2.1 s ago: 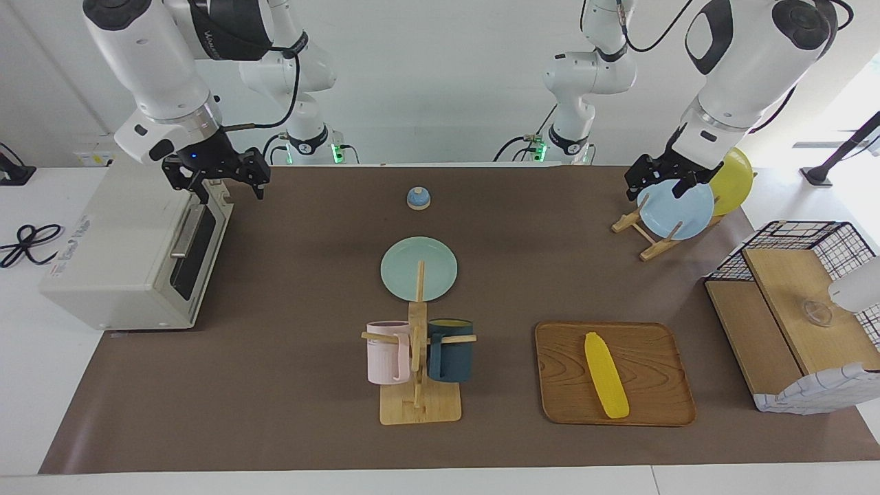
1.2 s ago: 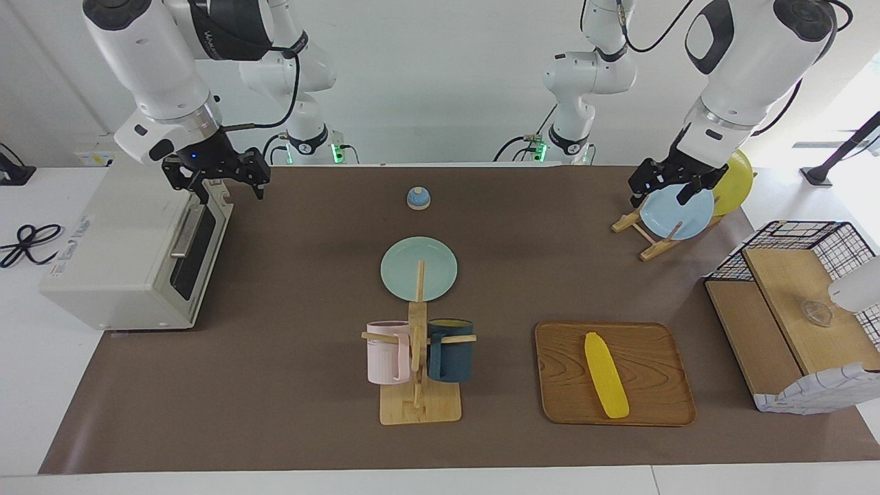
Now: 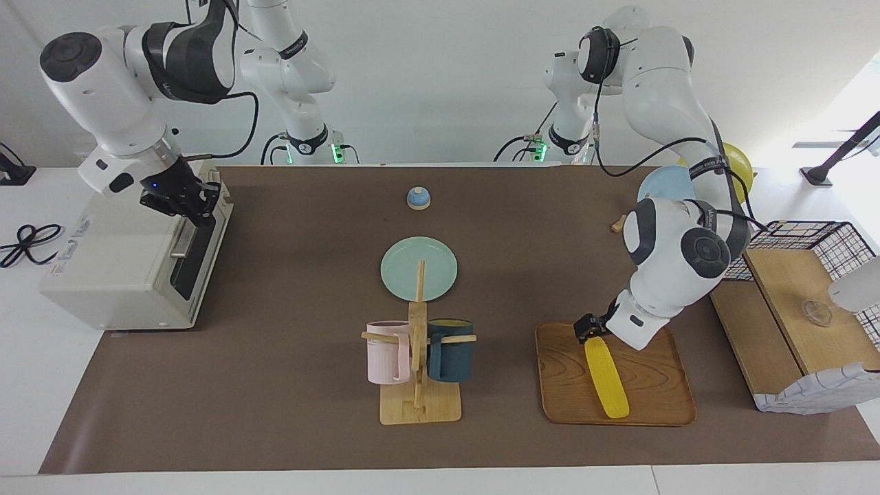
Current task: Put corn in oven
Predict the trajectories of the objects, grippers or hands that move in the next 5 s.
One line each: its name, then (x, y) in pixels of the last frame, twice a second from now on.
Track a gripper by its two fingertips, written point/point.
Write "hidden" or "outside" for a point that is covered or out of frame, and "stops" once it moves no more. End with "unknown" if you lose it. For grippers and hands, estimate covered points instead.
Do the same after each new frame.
yellow corn cob: (606, 374) (606, 374) (606, 374) (607, 374) (608, 374) (603, 356) (572, 286) (514, 254) (482, 252) (437, 254) (428, 267)
oven door with glass window: (198, 256) (198, 256) (198, 256) (198, 256) (200, 256) (206, 256) (222, 261) (233, 266) (237, 268) stops
robot's left gripper: (586, 340)/(625, 338) (586, 361)/(625, 358) (588, 375)/(626, 371) (588, 379)/(626, 377) (598, 382)/(621, 381) (593, 358)/(617, 357) (563, 289)/(588, 288) (483, 259)/(507, 259) (434, 251)/(456, 252) (415, 269)/(437, 271) (411, 272)/(432, 274)
robot's right gripper: (197, 223)/(207, 222) (196, 237)/(196, 236) (187, 232)/(188, 232) (188, 228)/(188, 228) (200, 229)/(200, 229) (224, 235)/(225, 235) (256, 249)/(256, 249) (274, 263)/(275, 263) (282, 272)/(282, 272) (296, 270)/(309, 269) (281, 258)/(315, 254)

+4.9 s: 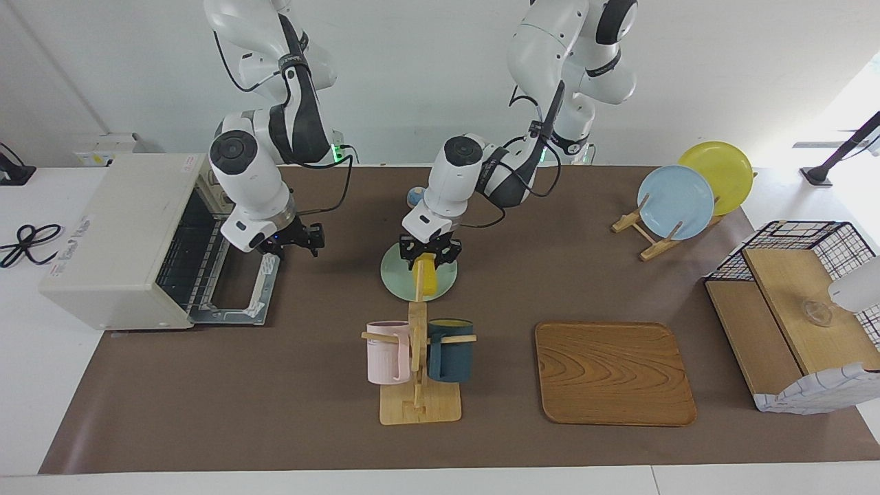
yellow corn cob: (428, 267) (427, 268) (421, 268) (421, 268) (421, 268) (421, 268) (421, 268) (421, 268) (382, 266) (311, 254) (243, 239)
light green plate: (418, 268) (418, 268) (418, 268) (418, 268) (418, 268) (418, 268) (418, 268) (418, 268) (383, 266) (314, 254) (245, 238)
robot's left gripper: (411, 272)/(432, 274) (412, 274)/(434, 275) (411, 273)/(447, 275) (465, 243)/(504, 241) (579, 233)/(619, 232) (640, 203)/(683, 203) (634, 186)/(678, 187) stops
robot's right gripper: (284, 258)/(313, 255) (277, 250)/(317, 244) (283, 249)/(322, 240) (321, 235)/(363, 229) (405, 222)/(446, 220) (446, 241)/(482, 241) (450, 259)/(465, 257) (447, 261)/(456, 260) (426, 261)/(427, 261) (359, 249)/(360, 249) (291, 225)/(292, 224)

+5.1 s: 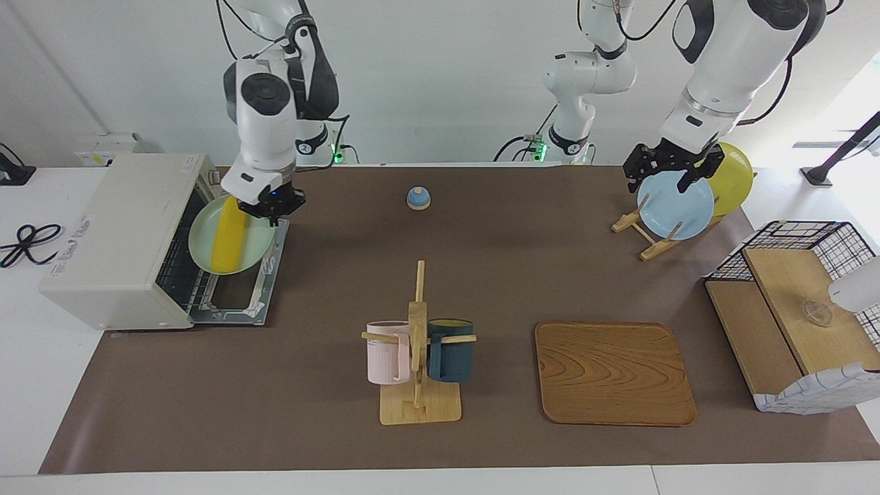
yellow corn cob: (230, 235) (201, 239) (174, 246) (182, 245) (197, 246) (199, 246) (199, 246) (199, 246) (199, 246) (190, 244) (180, 241)
light green plate: (231, 234) (209, 239) (181, 246) (187, 245) (199, 246) (201, 246) (201, 246) (201, 246) (201, 246) (192, 244) (183, 242)
oven door with glass window: (241, 271) (241, 271) (241, 271) (241, 271) (241, 271) (241, 271) (241, 271) (241, 271) (241, 271) (233, 266) (215, 259)
robot's right gripper: (274, 224)/(275, 224) (249, 230)/(250, 230) (216, 231)/(216, 231) (213, 231)/(223, 229) (213, 231)/(230, 228) (276, 236)/(277, 235) (304, 246)/(304, 246) (292, 246)/(292, 246) (287, 246)/(288, 246) (278, 240)/(279, 240) (237, 225)/(237, 225)

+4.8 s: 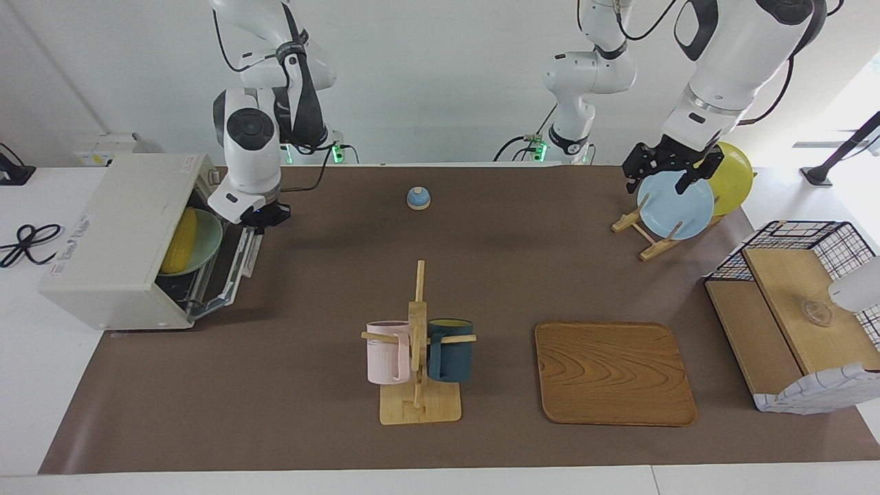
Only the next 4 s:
oven door with glass window: (224, 261) (206, 257) (199, 256) stops
robot's right gripper: (259, 232)/(259, 232) (213, 220)/(214, 220) (189, 215)/(190, 215) (193, 205)/(194, 205) (243, 200)/(244, 200) (231, 199)/(261, 195) (216, 198)/(265, 191) (200, 191)/(251, 186) (196, 191)/(247, 187)

